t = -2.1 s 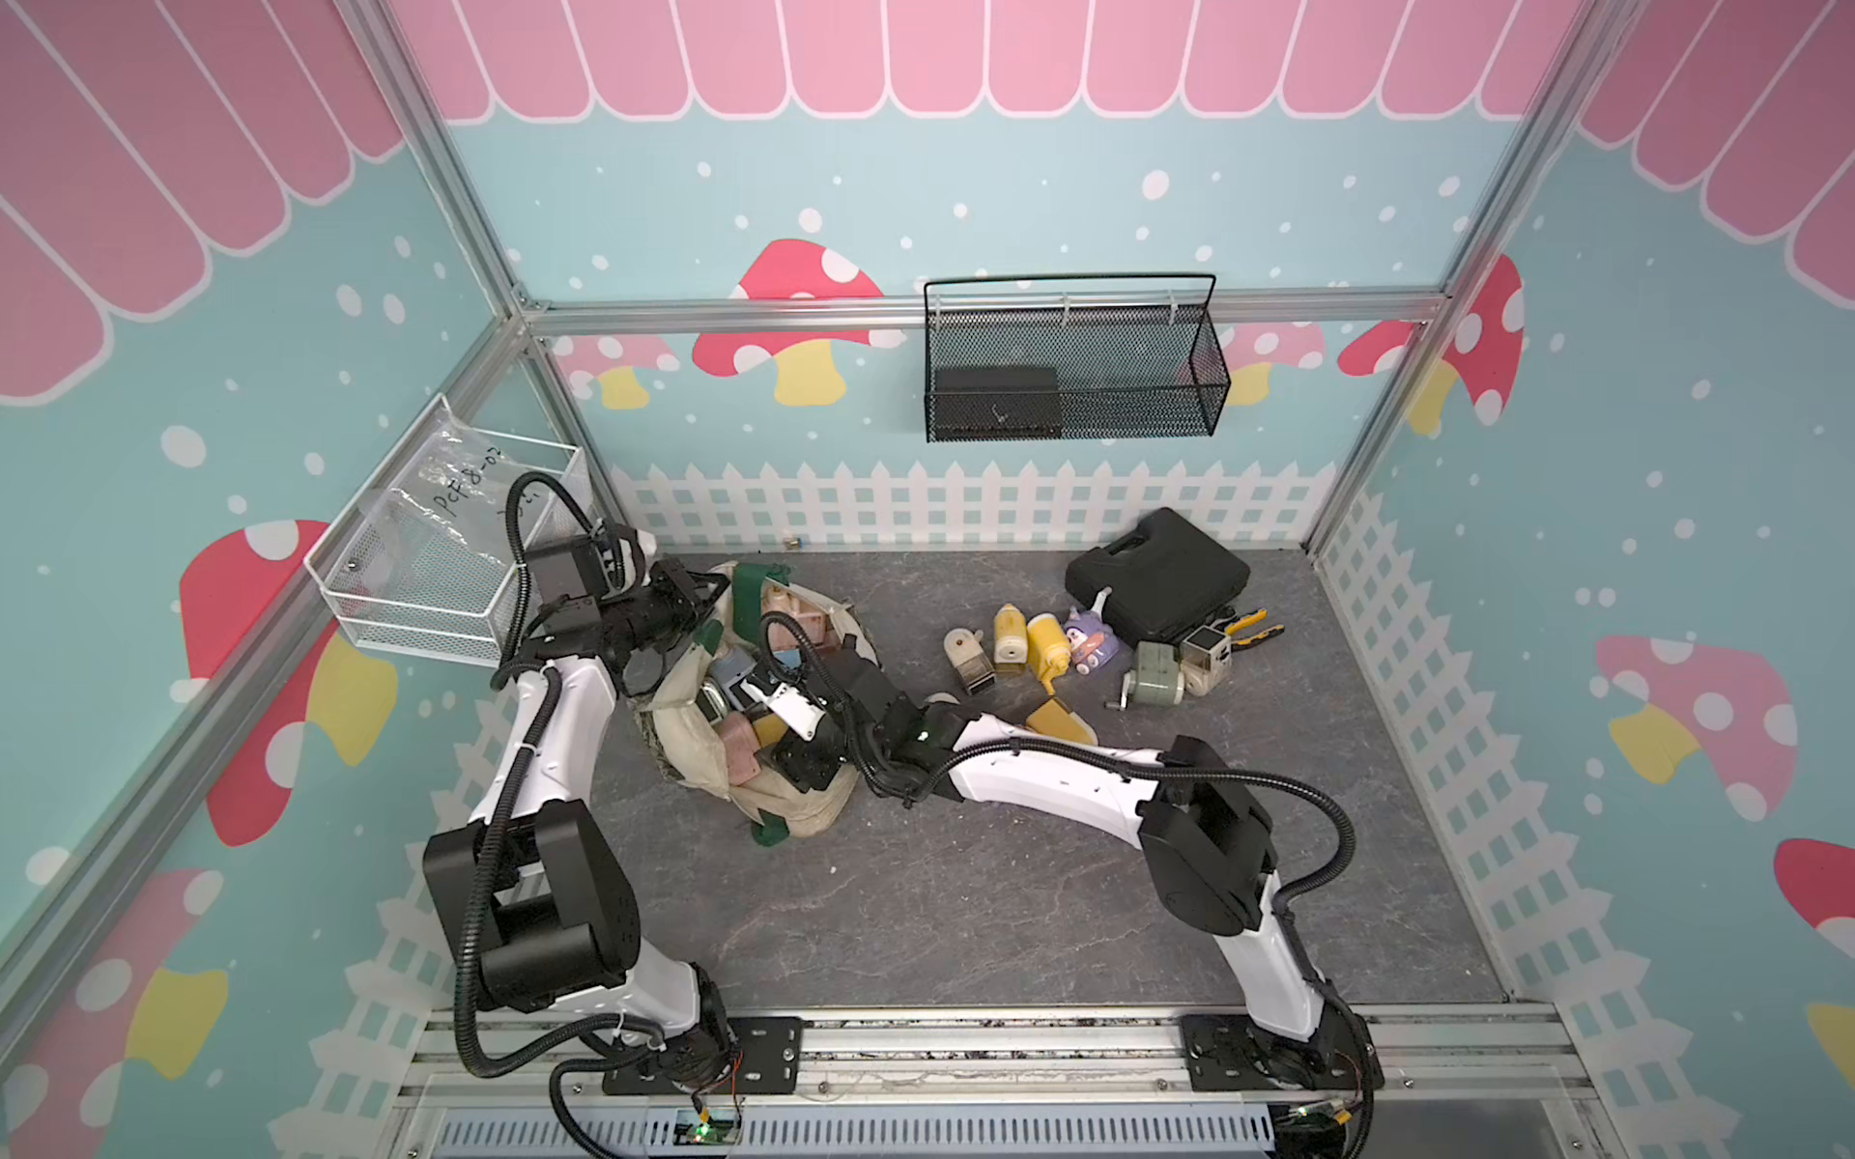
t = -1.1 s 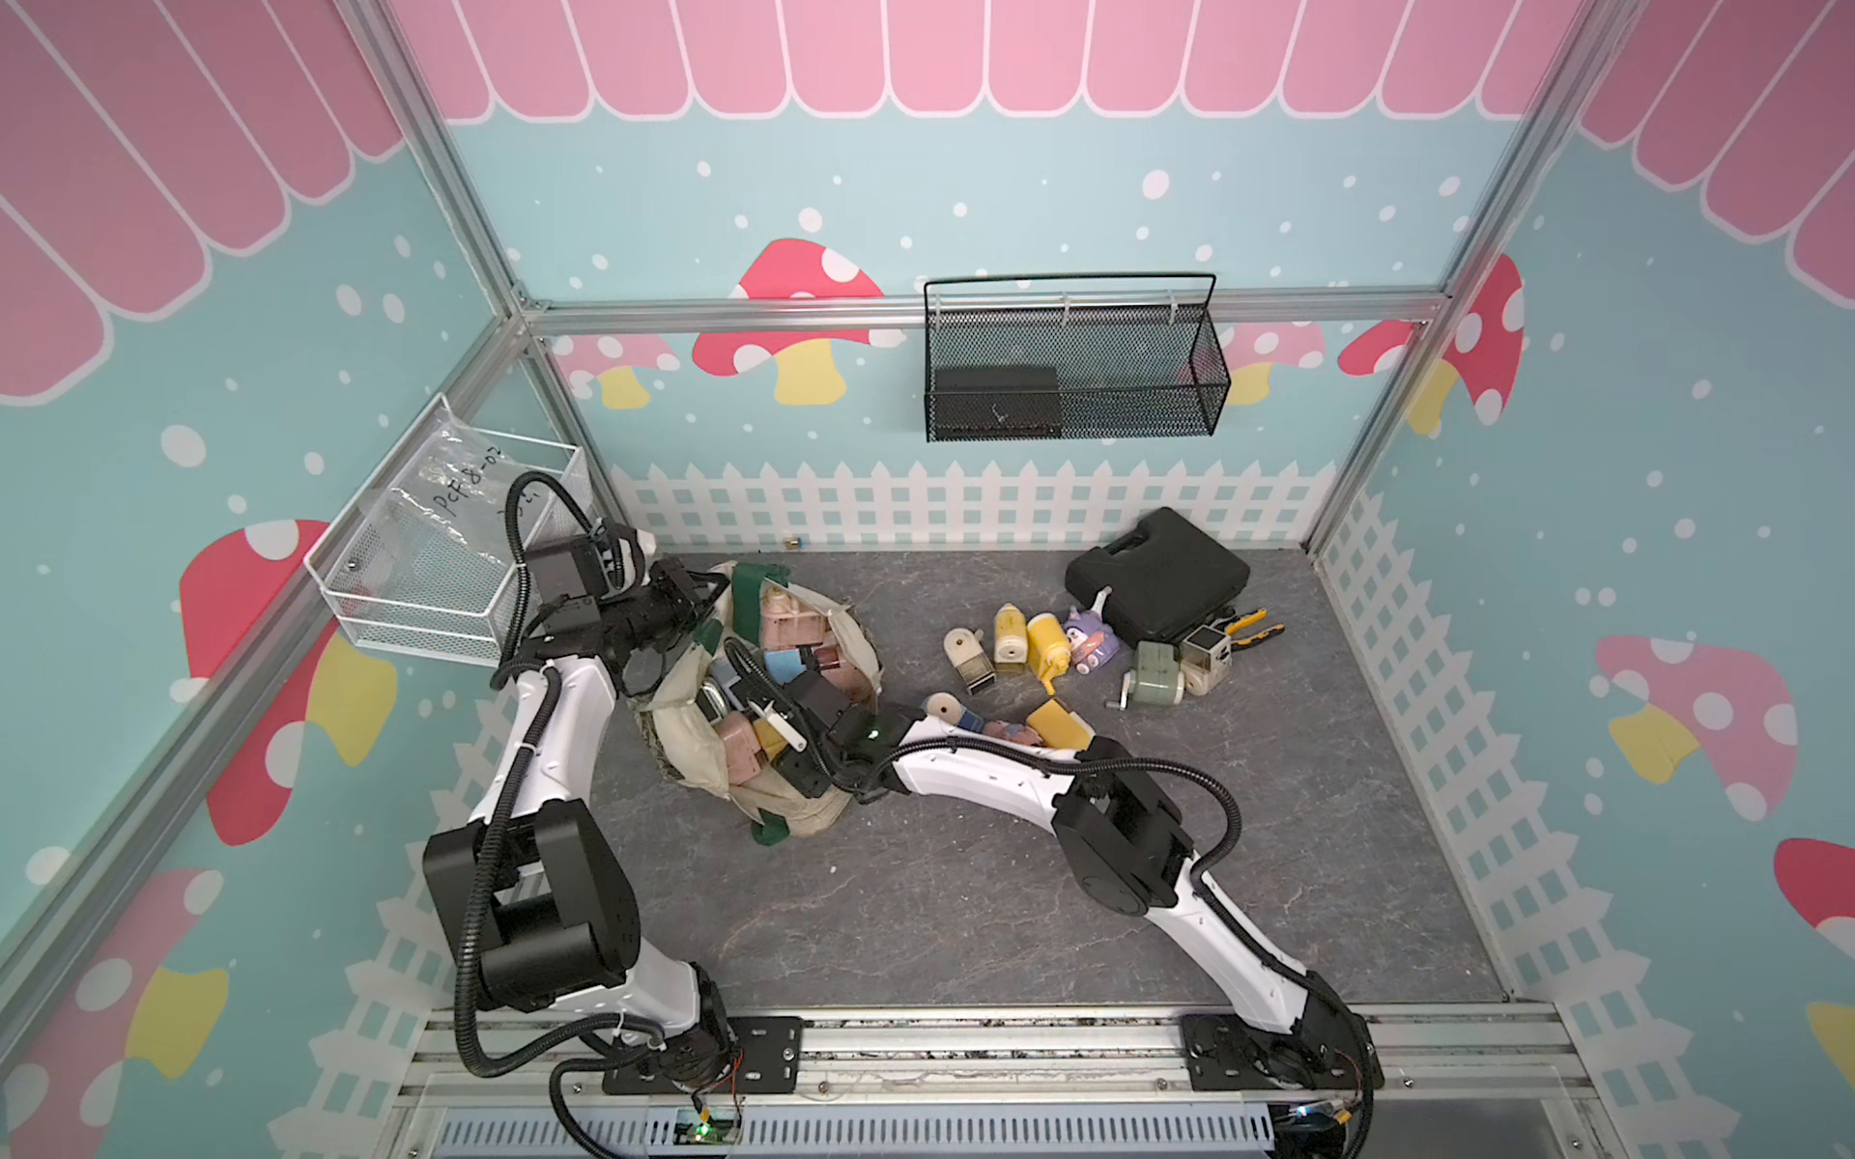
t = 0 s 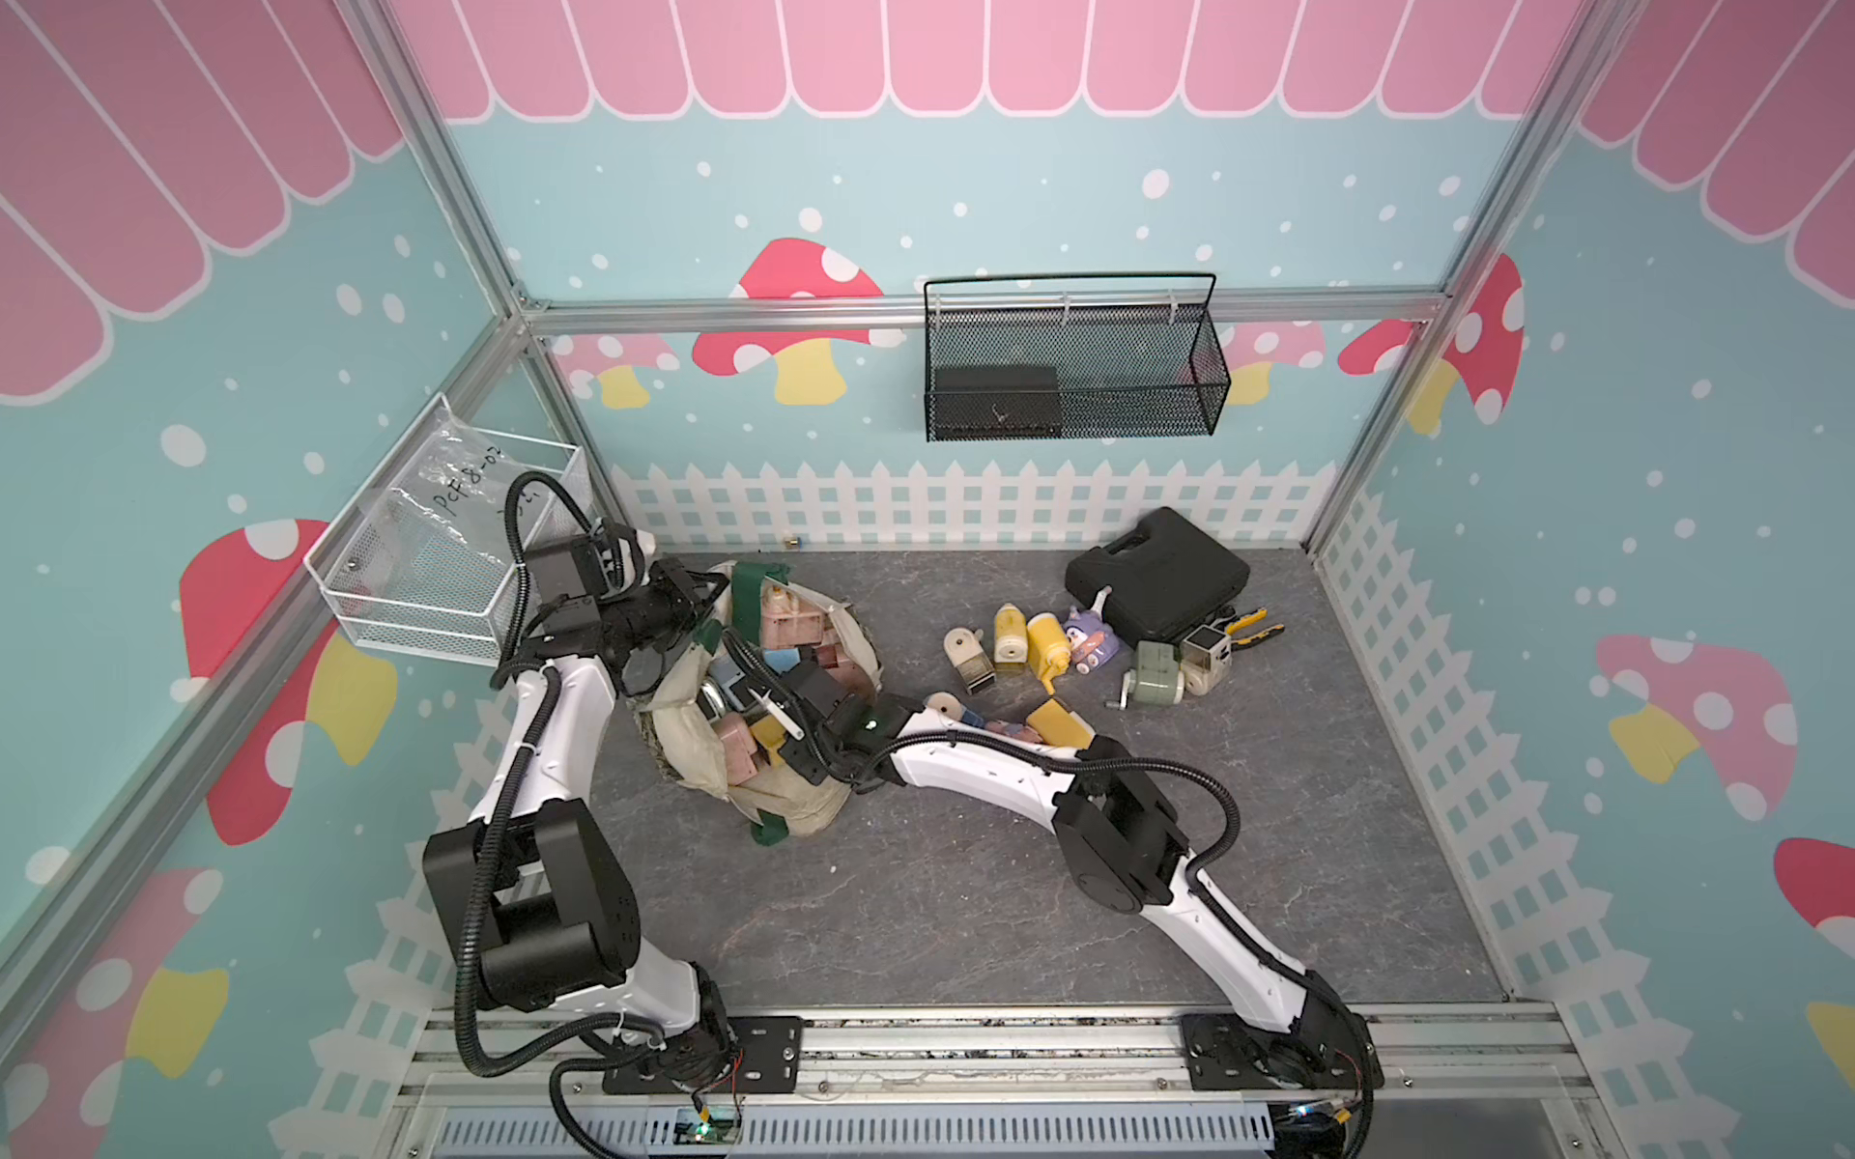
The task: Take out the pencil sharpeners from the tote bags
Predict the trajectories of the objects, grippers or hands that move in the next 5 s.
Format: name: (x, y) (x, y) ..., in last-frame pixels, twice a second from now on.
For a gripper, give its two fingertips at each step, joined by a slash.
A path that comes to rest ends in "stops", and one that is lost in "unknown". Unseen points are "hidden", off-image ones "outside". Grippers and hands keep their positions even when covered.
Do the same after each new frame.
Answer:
yellow pencil sharpener: (771, 736) (776, 734) (781, 721) (1061, 721) (1125, 723) (1122, 724) (1126, 751) (1130, 771) (1133, 785) stops
robot's right gripper: (796, 738)/(804, 729) (803, 731)/(809, 724) (799, 721)/(805, 714) (820, 703)/(826, 695) (998, 672)/(1006, 665) (1107, 704)/(1116, 701) (1145, 721)/(1155, 719) (1132, 720)/(1141, 719) (1115, 731)/(1145, 726) (1101, 715)/(1137, 706) (968, 692)/(1000, 672)

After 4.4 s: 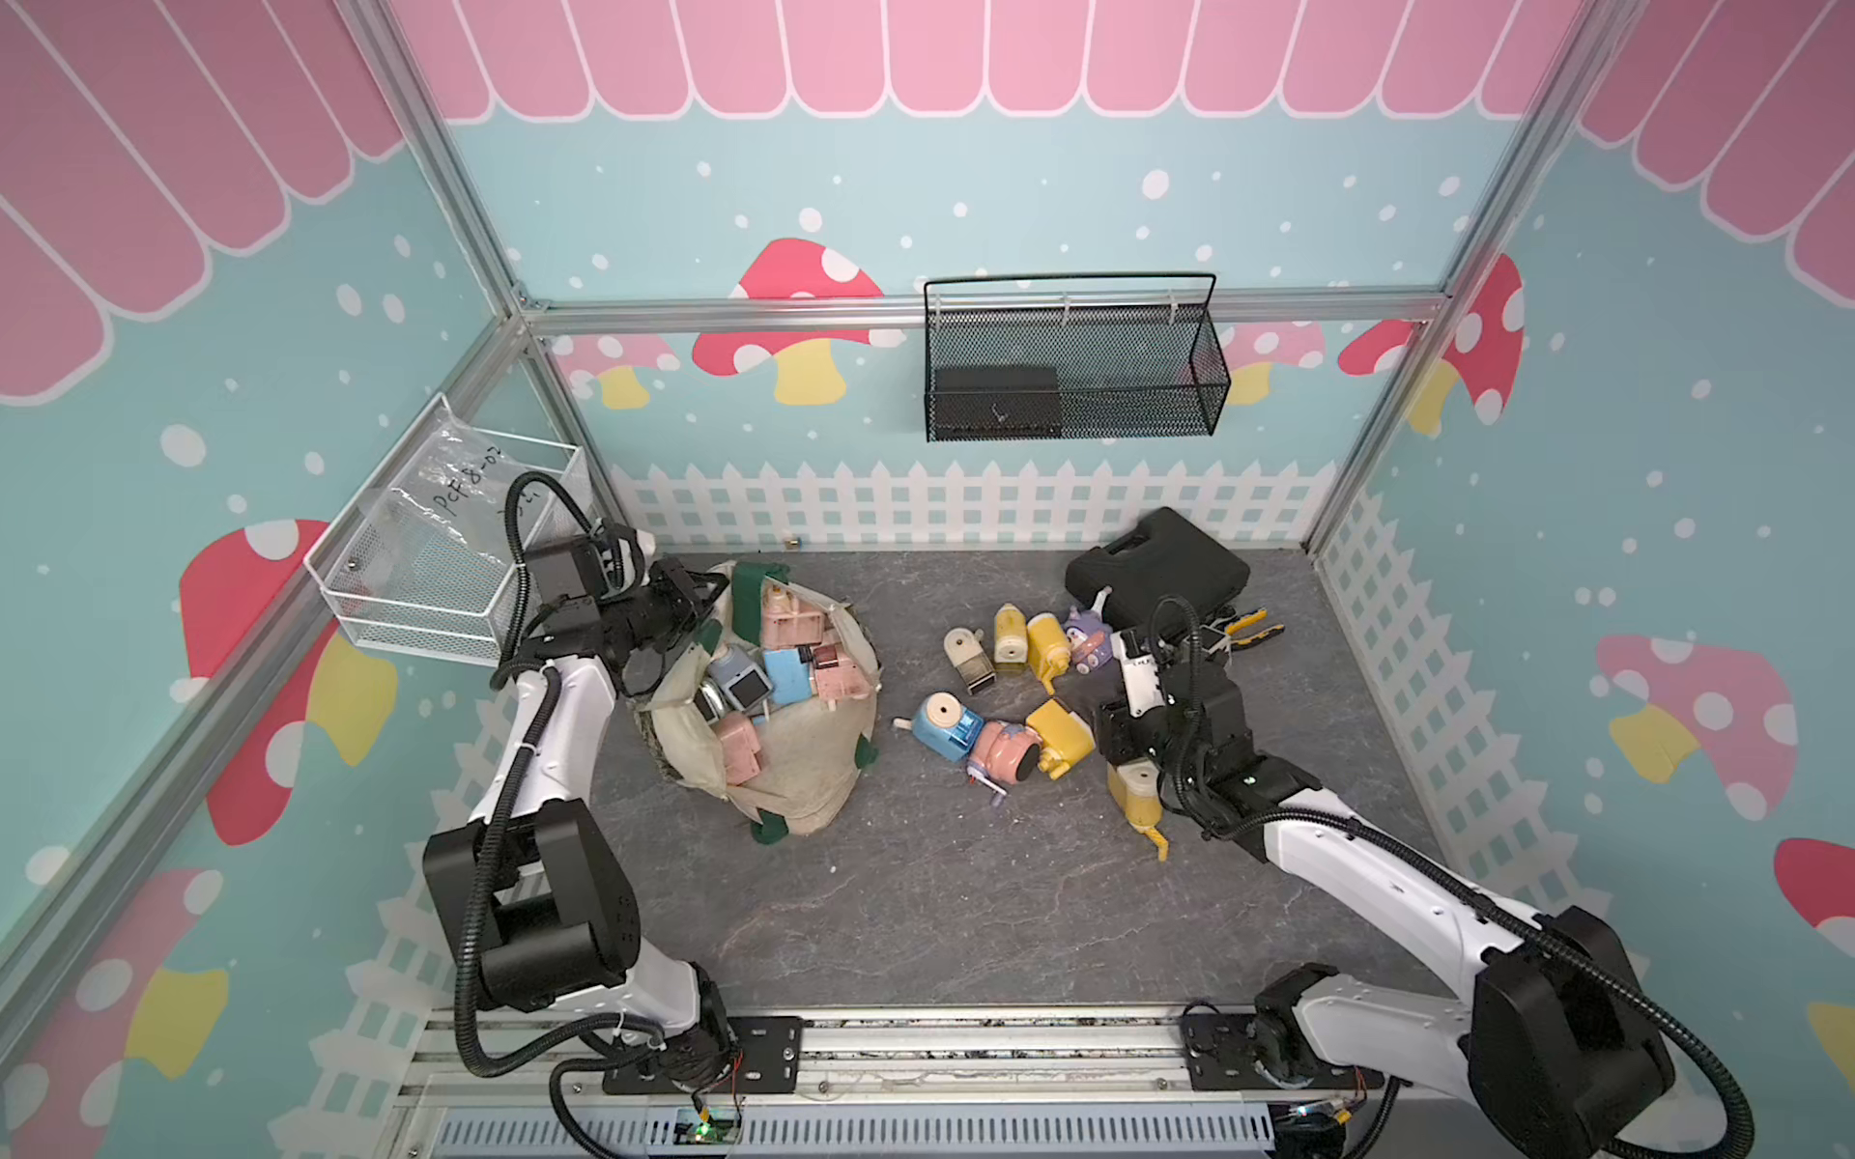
rounded pink pencil sharpener: (739, 750) (739, 750) (739, 750) (739, 750) (734, 744) (728, 735) (725, 727) (746, 722) (758, 714) stops
green pencil sharpener: (713, 701) (713, 701) (713, 701) (713, 701) (707, 701) (700, 701) (696, 701) (712, 730) (722, 748) stops
robot's right gripper: (1109, 724)/(1145, 716) (1011, 690)/(1044, 674) (819, 722)/(850, 691) (750, 745)/(781, 714) (717, 767)/(750, 728) (714, 765)/(751, 726) (722, 754)/(754, 725) (766, 742)/(792, 720) (746, 759)/(781, 713) (738, 725)/(777, 691) (750, 729)/(789, 698)

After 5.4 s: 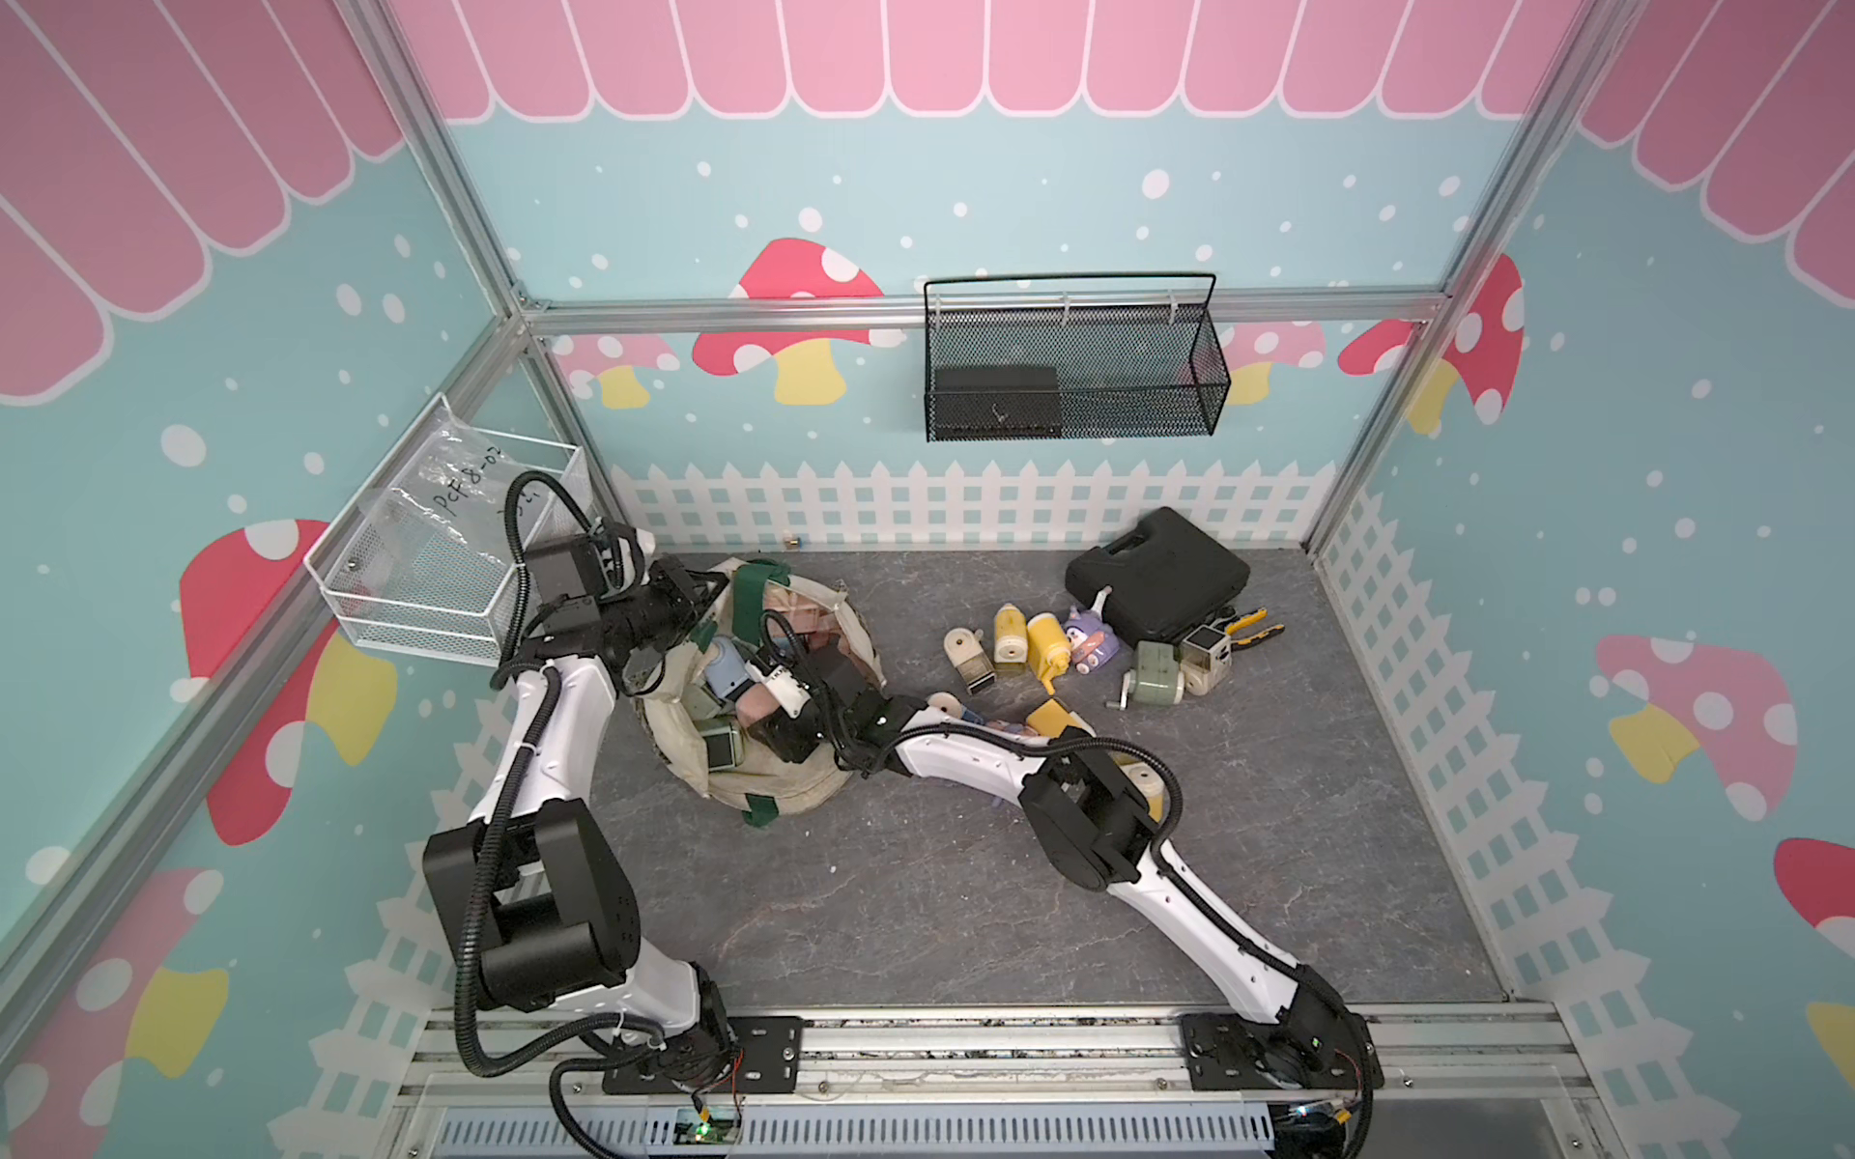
yellow pencil sharpener: (1136, 797) (1136, 797) (1136, 797) (1136, 797) (1136, 797) (1136, 797) (1125, 802) (1107, 809) stops
rounded pink pencil sharpener: (759, 701) (870, 702) (980, 703) (1065, 709) (1113, 721) (1161, 734) (1179, 743) stops
robot's right gripper: (750, 730)/(776, 704) (771, 734)/(795, 702) (871, 732)/(899, 697) (1081, 712)/(1120, 695) (1162, 731)/(1204, 732) (1164, 750)/(1204, 755) (1151, 741)/(1206, 748) (1151, 687)/(1223, 692) (1012, 683)/(1053, 660) (782, 751)/(816, 706) (715, 756)/(756, 715)

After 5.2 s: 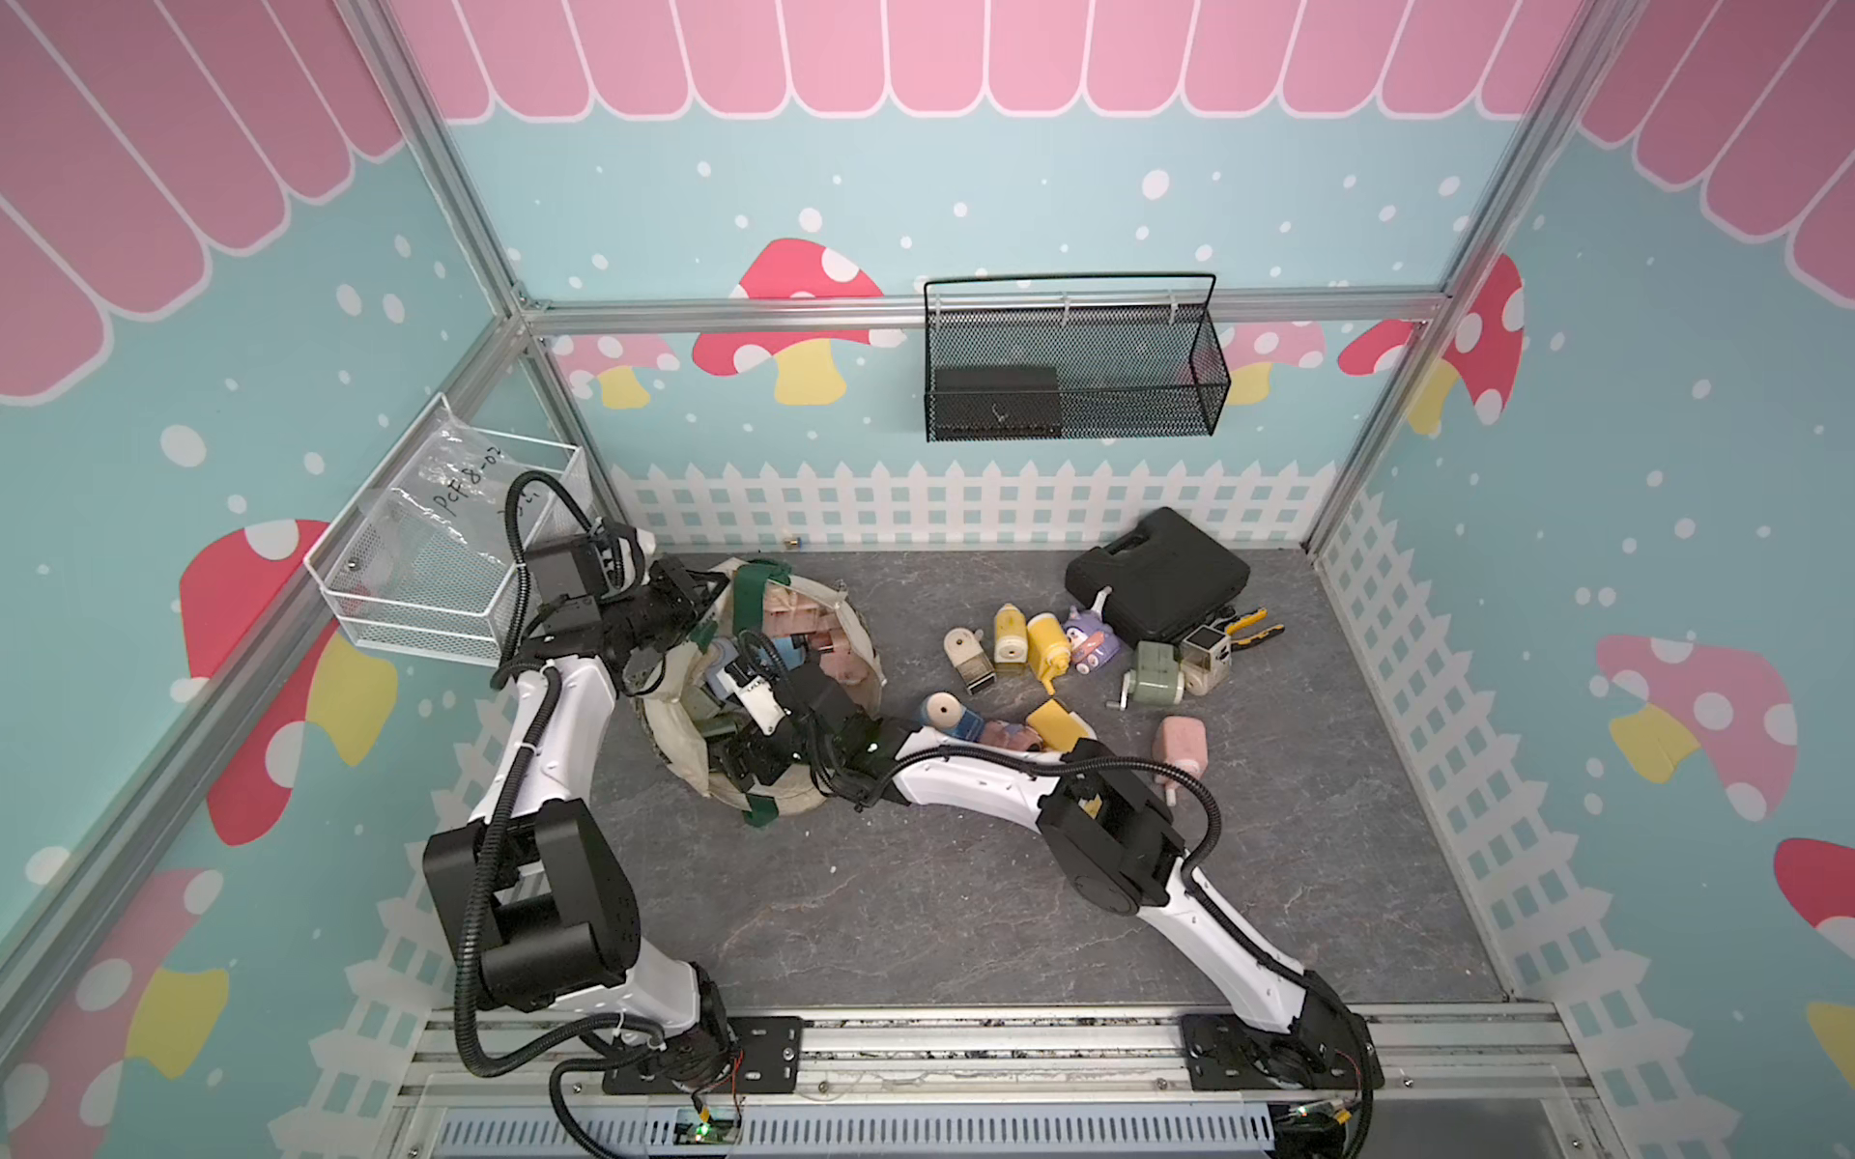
green pencil sharpener: (728, 750) (731, 752) (738, 743) (761, 721) (800, 704) (840, 688) (957, 671) (1162, 667) (1249, 712) (1253, 735) (1238, 745)
robot's right gripper: (704, 752)/(750, 710) (687, 749)/(737, 705) (718, 748)/(765, 713) (746, 754)/(777, 726) (760, 756)/(790, 722) (791, 734)/(822, 695) (953, 681)/(991, 652) (1162, 685)/(1209, 686) (1240, 727)/(1284, 748) (1235, 744)/(1275, 769) (1221, 738)/(1274, 770)

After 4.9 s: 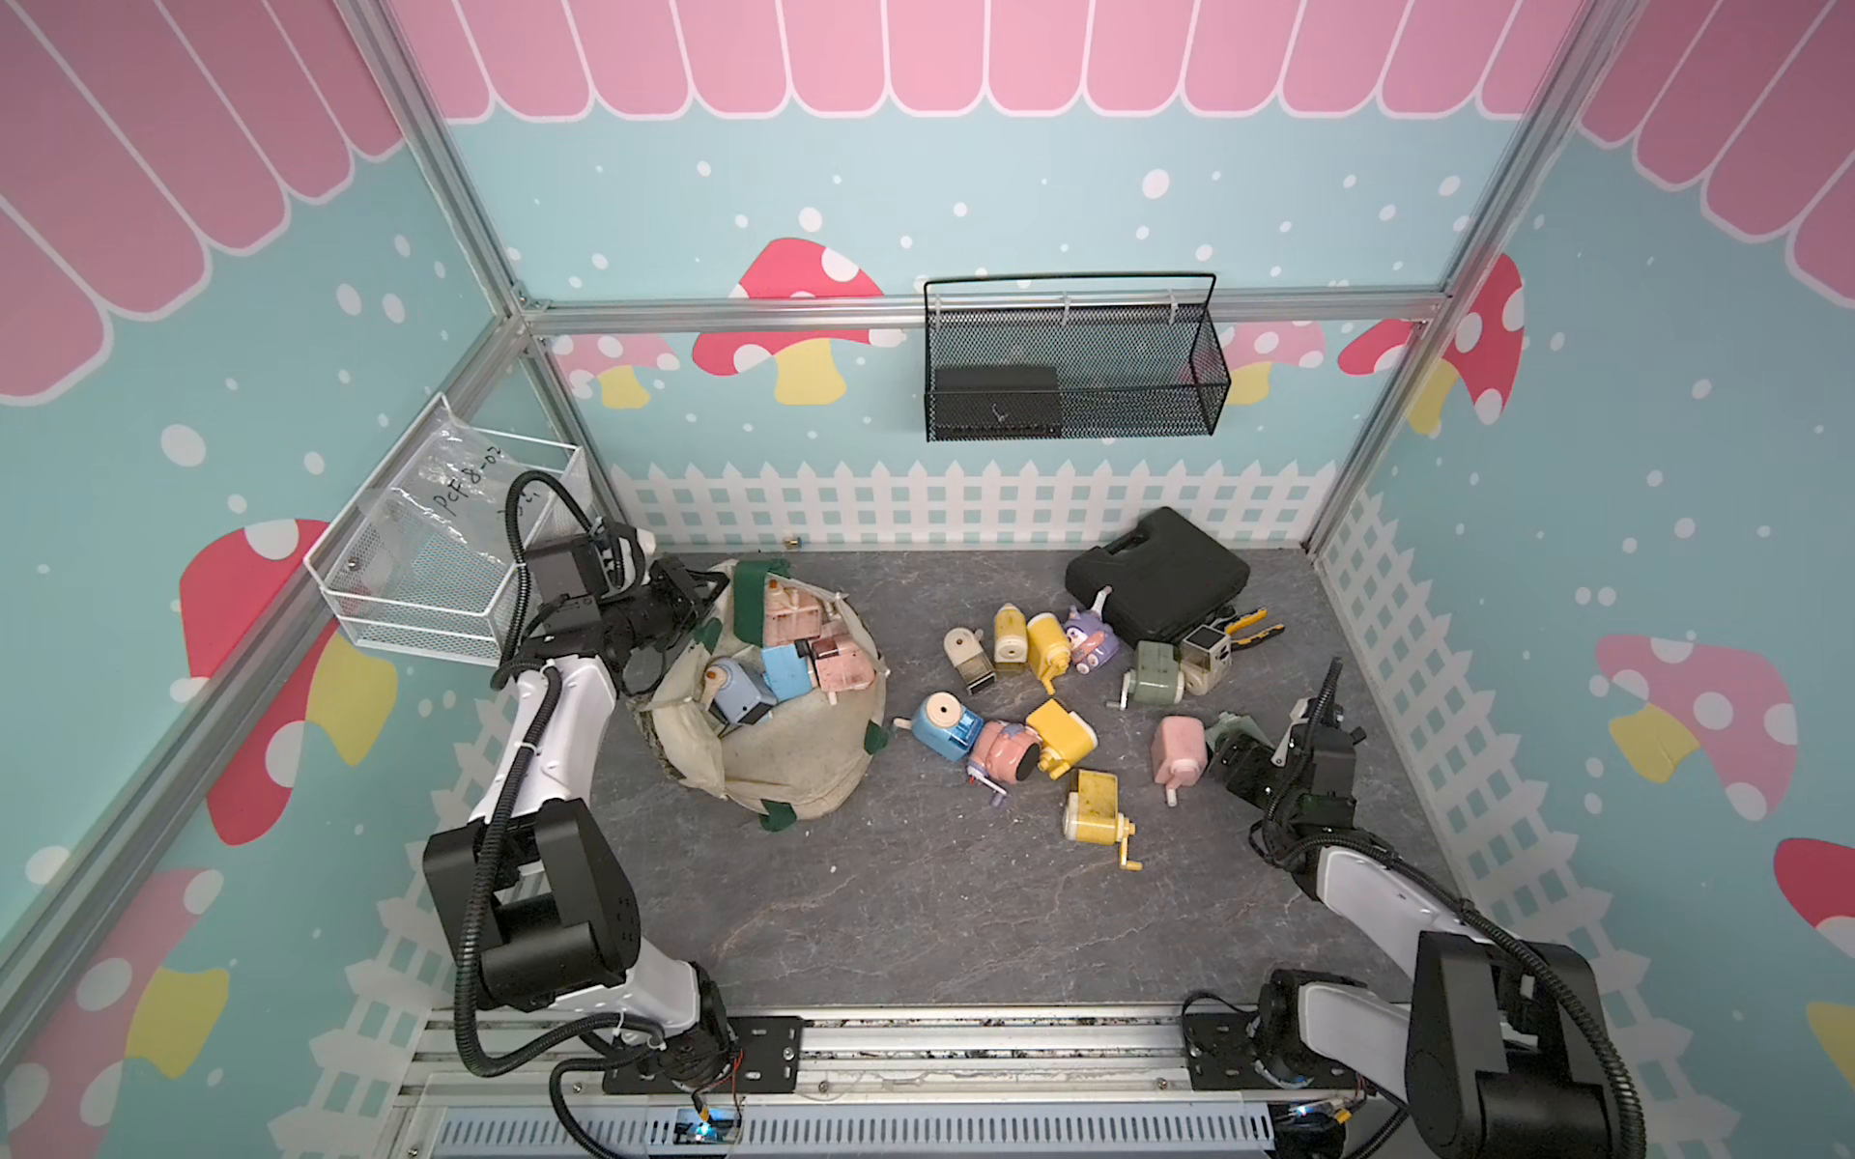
pale blue pencil sharpener: (736, 693) (736, 693) (736, 693) (736, 693) (736, 693) (736, 694) (736, 698) (736, 701) (738, 701) (750, 700) (774, 708)
peach pencil sharpener: (791, 614) (791, 614) (791, 614) (791, 614) (791, 614) (791, 614) (791, 614) (791, 614) (791, 614) (804, 620) (824, 635)
robot's left gripper: (725, 580)/(725, 580) (725, 580)/(725, 580) (725, 580)/(725, 580) (725, 580)/(725, 580) (725, 580)/(725, 580) (725, 580)/(725, 580) (725, 580)/(725, 580) (725, 580)/(725, 580) (725, 580)/(725, 580) (755, 581)/(755, 581) (758, 613)/(758, 613)
robot's right gripper: (1221, 739)/(1273, 771) (1244, 690)/(1296, 712) (1107, 646)/(1153, 642) (924, 657)/(968, 631) (774, 710)/(807, 675) (742, 727)/(780, 682) (730, 730)/(767, 679) (730, 720)/(767, 673) (734, 717)/(768, 675) (767, 750)/(796, 707) (788, 766)/(821, 708)

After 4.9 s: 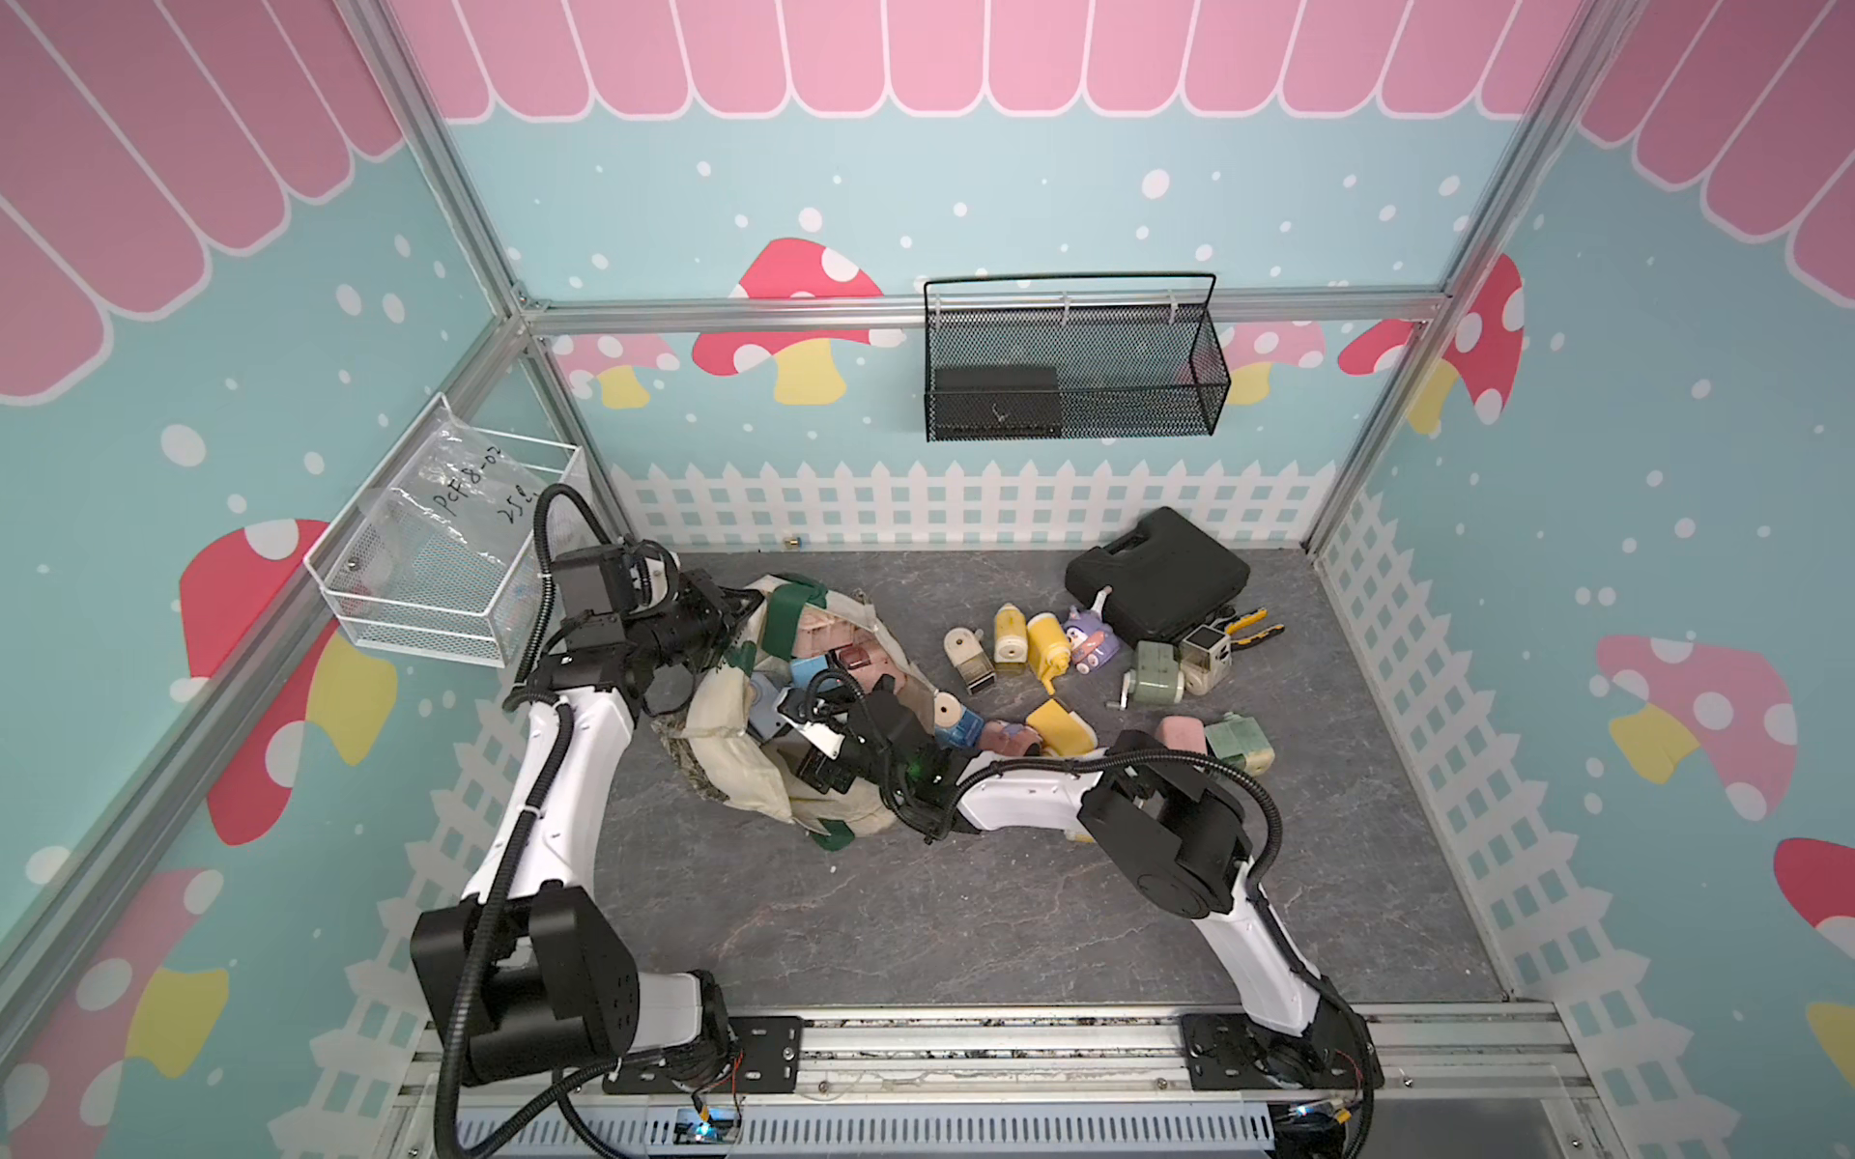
pale blue pencil sharpener: (771, 704) (784, 719) (797, 733) (810, 737) (823, 741) (828, 745) (830, 750) (832, 753) (837, 729) (880, 727) (962, 777)
robot's right gripper: (781, 750)/(813, 699) (783, 801)/(806, 735) (752, 758)/(774, 718) (786, 750)/(808, 719) (806, 750)/(829, 718) (819, 725)/(848, 685) (817, 781)/(849, 733) (822, 783)/(845, 751) (829, 770)/(851, 734) (860, 749)/(885, 710) (969, 809)/(996, 770)

